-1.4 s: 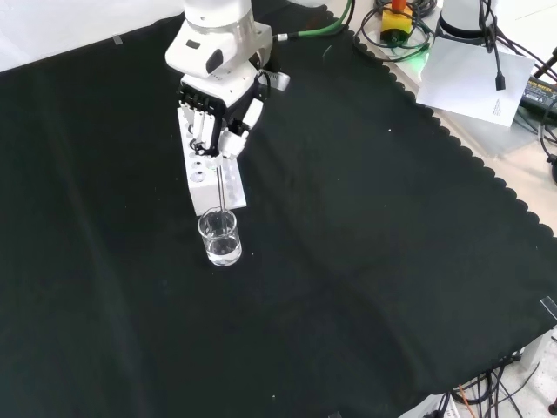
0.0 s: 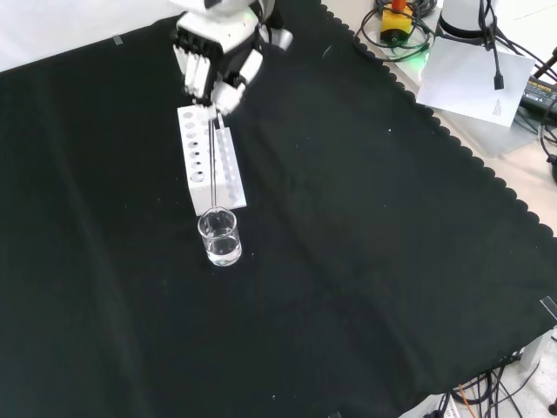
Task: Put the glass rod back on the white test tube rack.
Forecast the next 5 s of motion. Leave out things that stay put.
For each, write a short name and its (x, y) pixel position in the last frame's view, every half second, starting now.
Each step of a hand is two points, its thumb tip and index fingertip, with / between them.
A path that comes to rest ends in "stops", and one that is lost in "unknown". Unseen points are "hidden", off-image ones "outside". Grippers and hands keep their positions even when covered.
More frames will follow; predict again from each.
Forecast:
clear glass rod: (212, 159) (194, 114) (175, 85) (182, 96) (191, 111) (191, 115) (190, 122) (190, 133) (189, 141) (189, 145) (189, 149)
white and black robot hand: (218, 110)/(208, 114) (198, 66)/(185, 70) (178, 36)/(164, 39) (185, 49)/(172, 53) (194, 66)/(181, 71) (193, 71)/(180, 76) (190, 79)/(178, 84) (188, 91)/(177, 96) (187, 99)/(176, 106) (186, 104)/(174, 111) (185, 110)/(173, 117)

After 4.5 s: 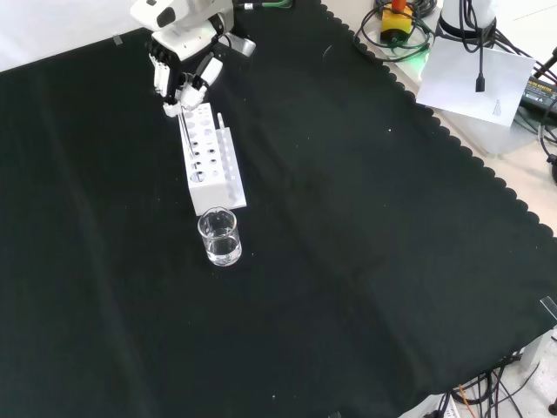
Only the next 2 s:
white and black robot hand: (186, 104)/(174, 111) (185, 110)/(173, 117) (184, 116)/(173, 123) (186, 109)/(168, 114) (187, 102)/(162, 106)

